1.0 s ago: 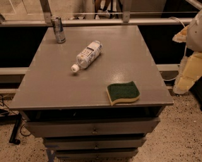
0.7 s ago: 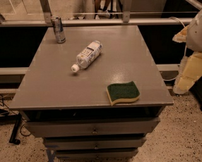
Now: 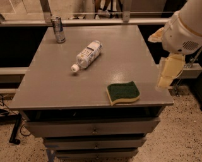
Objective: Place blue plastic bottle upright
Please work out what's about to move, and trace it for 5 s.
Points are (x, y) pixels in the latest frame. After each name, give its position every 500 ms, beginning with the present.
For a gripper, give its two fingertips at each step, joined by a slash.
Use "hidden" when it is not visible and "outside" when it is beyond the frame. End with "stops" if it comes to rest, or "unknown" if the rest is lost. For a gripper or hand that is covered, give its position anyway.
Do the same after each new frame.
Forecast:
clear plastic bottle with white cap: (88, 56) (88, 56) (88, 56) (88, 56) (88, 56) (88, 56) (88, 56) (85, 54) (86, 55) (92, 49) (97, 38)
robot gripper with yellow fingers: (160, 90)/(149, 40) (137, 81)/(119, 36) (121, 73)/(98, 33) (107, 69)/(81, 32) (97, 69)/(67, 36) (94, 68)/(63, 41) (92, 65)/(66, 46) (88, 62)/(74, 52) (89, 63)/(76, 53) (94, 57)/(83, 47) (96, 46)/(89, 34)

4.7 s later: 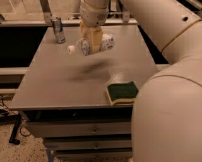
clear plastic bottle with white cap: (93, 45) (99, 35) (104, 31) (111, 28) (127, 27) (132, 32) (137, 37) (141, 42) (142, 45) stops
robot gripper with yellow fingers: (95, 53)/(85, 41) (97, 42)/(91, 30) (99, 37)/(98, 24) (106, 33)/(108, 22) (122, 30)/(125, 20) (128, 36)/(130, 25) (134, 41)/(136, 31) (139, 46)/(140, 35) (140, 49)/(141, 38) (140, 49)/(142, 39) (142, 53)/(144, 37)

